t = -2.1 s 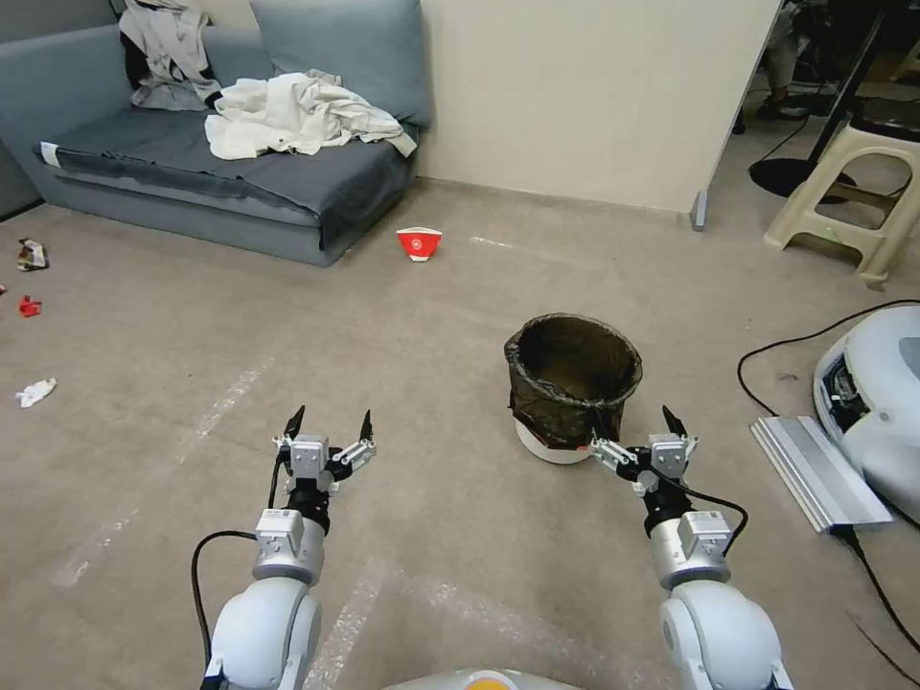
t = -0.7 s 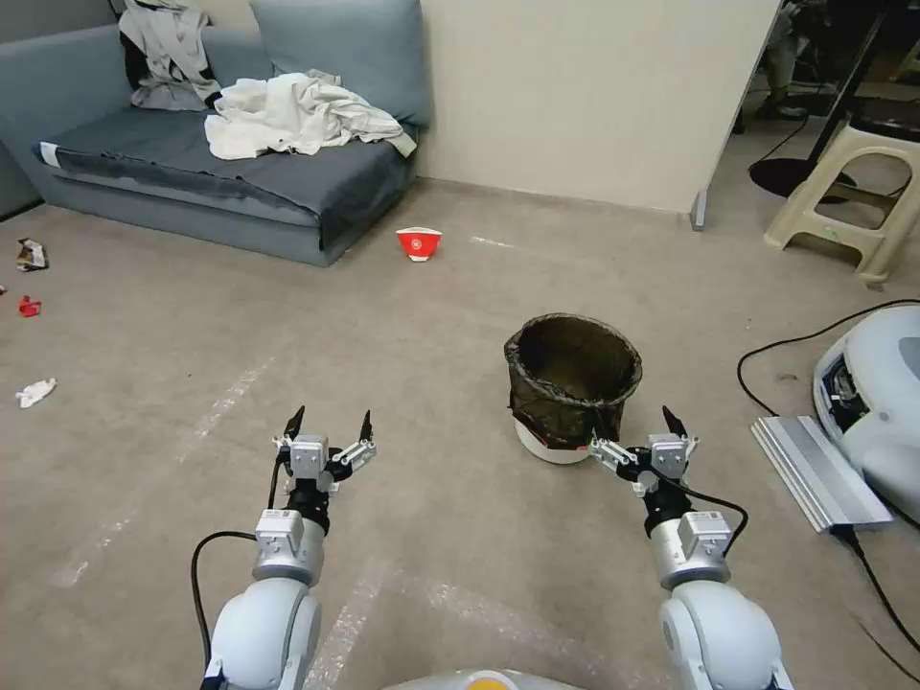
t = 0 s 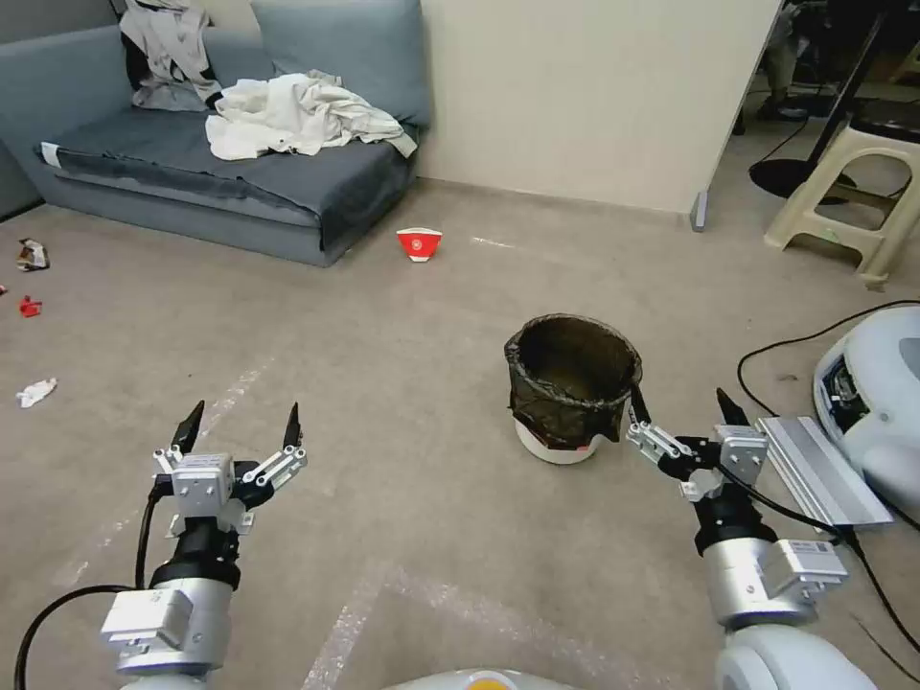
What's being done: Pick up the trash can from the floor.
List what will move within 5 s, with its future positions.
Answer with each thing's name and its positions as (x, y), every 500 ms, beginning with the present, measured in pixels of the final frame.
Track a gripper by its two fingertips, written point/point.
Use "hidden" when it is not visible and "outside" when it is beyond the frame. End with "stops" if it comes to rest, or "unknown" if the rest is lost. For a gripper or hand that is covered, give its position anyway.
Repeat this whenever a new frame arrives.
trash can with black liner: (571, 387) (569, 386) (566, 386) (563, 385) (542, 382) (509, 378) (473, 377) (446, 378) (440, 391) (438, 410) (437, 432)
robot's right gripper: (721, 384)/(636, 378) (701, 386)/(620, 383) (705, 384)/(623, 381) (707, 384)/(624, 380) (707, 385)/(624, 381) (706, 386)/(624, 382) (703, 387)/(622, 384) (701, 388)/(620, 385) stops

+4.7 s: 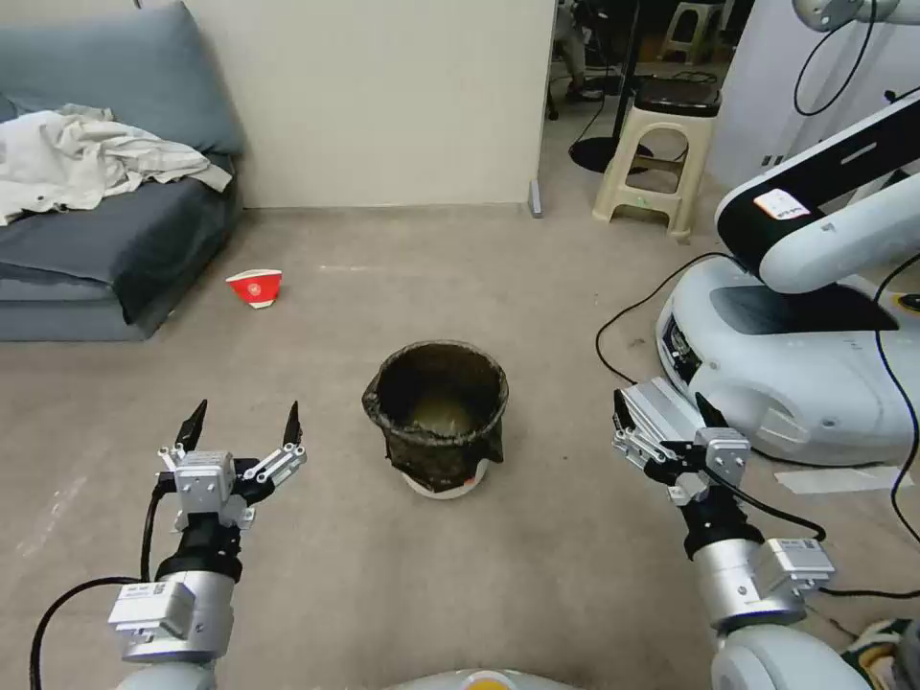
trash can with black liner: (437, 417) (438, 440) (438, 462) (438, 471) stops
robot's left gripper: (207, 402)/(299, 402) (209, 400)/(300, 400) (219, 398)/(307, 400) (270, 384)/(343, 391) (323, 404)/(386, 413) (344, 420)/(403, 429) (348, 433)/(405, 440) (347, 440)/(403, 444) (359, 448)/(403, 450) (374, 449)/(387, 450) (378, 449)/(381, 449)
robot's right gripper: (698, 389)/(617, 386) (694, 391)/(615, 388) (690, 395)/(613, 393) (684, 405)/(608, 402) (688, 412)/(613, 407) (689, 419)/(615, 414) stops

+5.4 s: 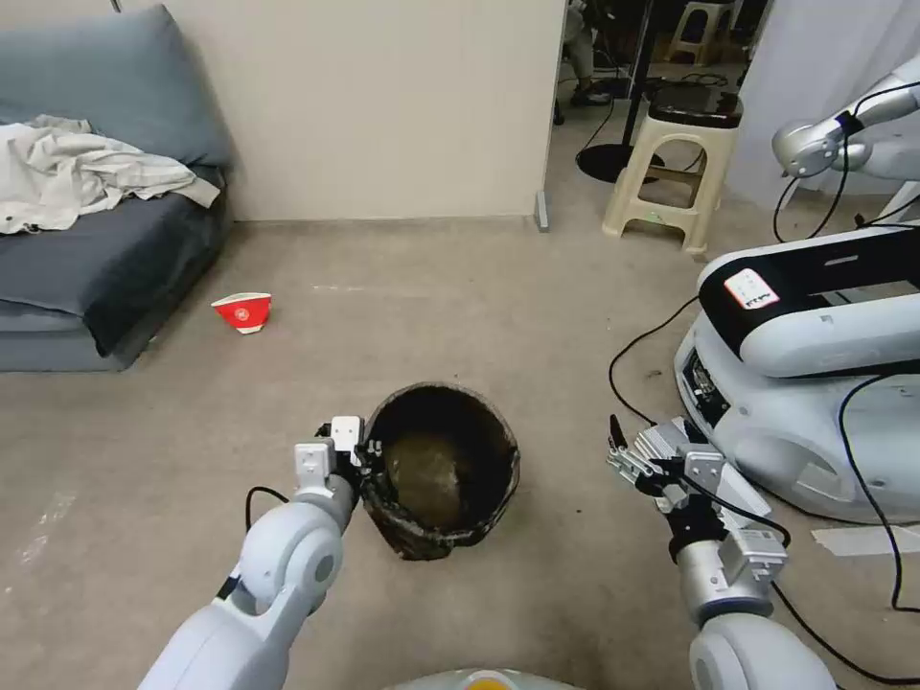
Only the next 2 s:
trash can with black liner: (438, 470) (433, 448) (424, 448) stops
robot's left gripper: (377, 430)/(379, 430) (363, 417)/(364, 417) (348, 416)/(349, 416) stops

